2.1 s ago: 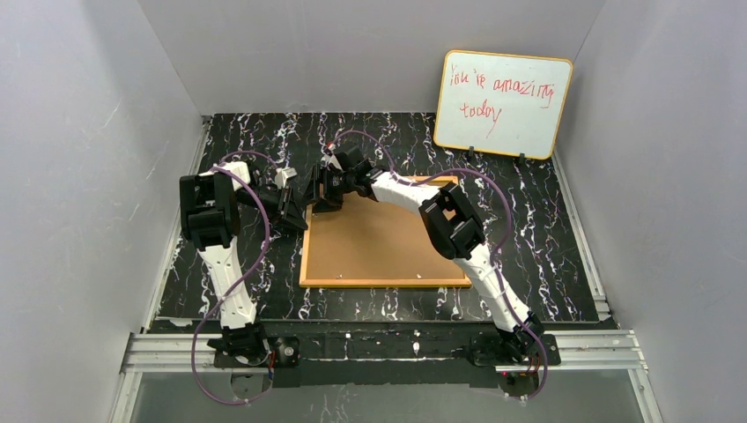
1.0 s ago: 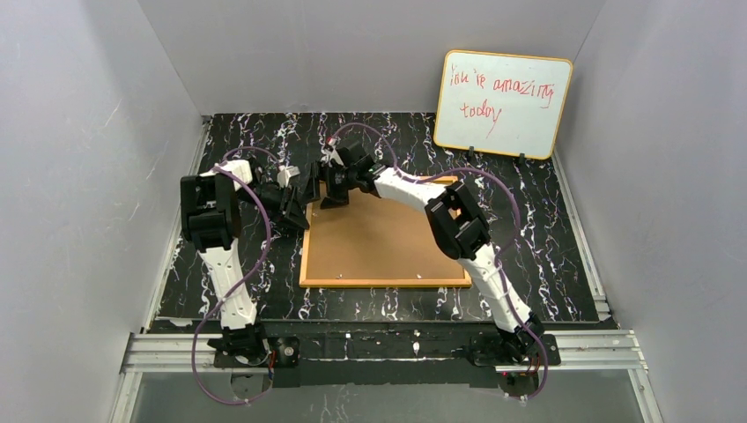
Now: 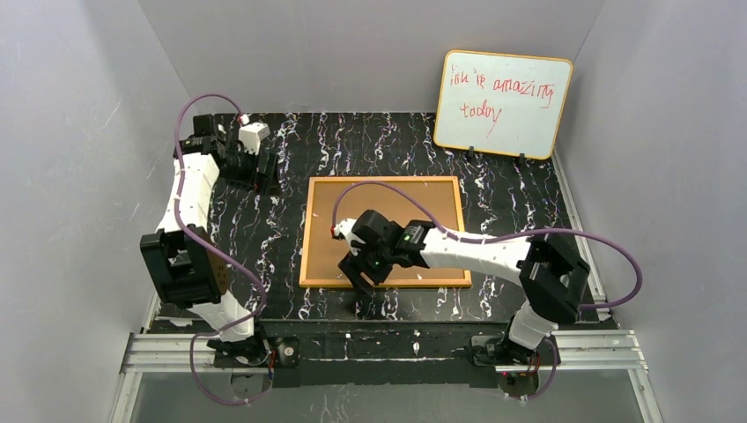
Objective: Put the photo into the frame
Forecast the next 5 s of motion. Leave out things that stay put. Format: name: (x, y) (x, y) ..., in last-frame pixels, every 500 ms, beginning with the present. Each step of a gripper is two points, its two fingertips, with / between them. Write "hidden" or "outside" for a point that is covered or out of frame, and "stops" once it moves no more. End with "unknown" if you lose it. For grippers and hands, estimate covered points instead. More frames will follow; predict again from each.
yellow picture frame with photo: (385, 230) (387, 230) (390, 230) (391, 229) (388, 225) (384, 220) (382, 216) (382, 213) (380, 208) (366, 187) (392, 179)
robot's left gripper: (258, 186)/(283, 193) (270, 222)/(291, 229) (276, 238)/(294, 252) (283, 237)/(294, 268) (291, 228)/(289, 259) (307, 219)/(304, 231) (309, 209)/(308, 214) (307, 205)/(307, 210) (307, 202)/(306, 207) (280, 138)/(299, 172) (256, 125)/(286, 144)
robot's right gripper: (357, 292)/(371, 273) (365, 291)/(376, 276) (368, 285)/(372, 279) (354, 273)/(358, 268) (339, 252)/(342, 248) (337, 240)/(340, 236) (340, 230)/(357, 208) (357, 254)/(369, 224) (373, 235)/(377, 226) (345, 186)/(353, 177) (421, 132)/(431, 131)

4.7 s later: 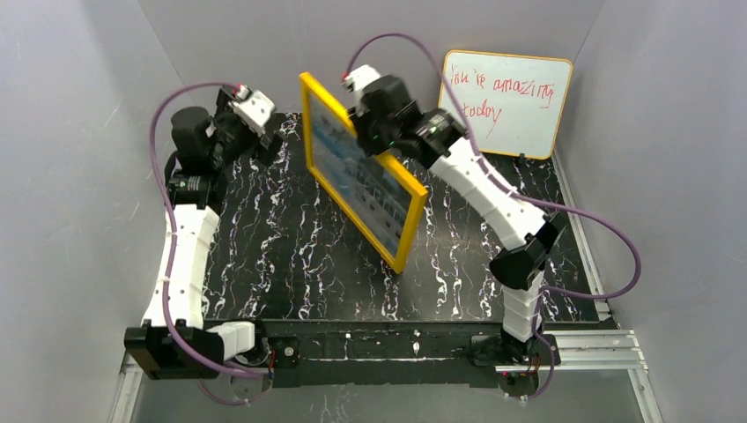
yellow picture frame with photo: (360, 176) (421, 181) (416, 247) (416, 248) (416, 248) (406, 245) (384, 239) (356, 233) stops
robot's left gripper: (253, 107)/(285, 134) (260, 147)/(288, 163) (261, 186)/(286, 198) (263, 201)/(287, 213) (267, 208)/(290, 218) (267, 208)/(290, 218) (268, 213)/(291, 222) (260, 218)/(282, 224) (261, 212)/(285, 210) (265, 213)/(292, 213) (272, 215)/(301, 218)
robot's right gripper: (360, 142)/(369, 137) (455, 157)/(466, 156) (429, 228)/(430, 228) (402, 191)/(411, 197) (467, 190)/(489, 208) (466, 226)/(488, 244) (418, 209)/(437, 227) (423, 192)/(446, 209) (501, 213)/(531, 227) (503, 209)/(533, 222) (493, 207)/(523, 214)

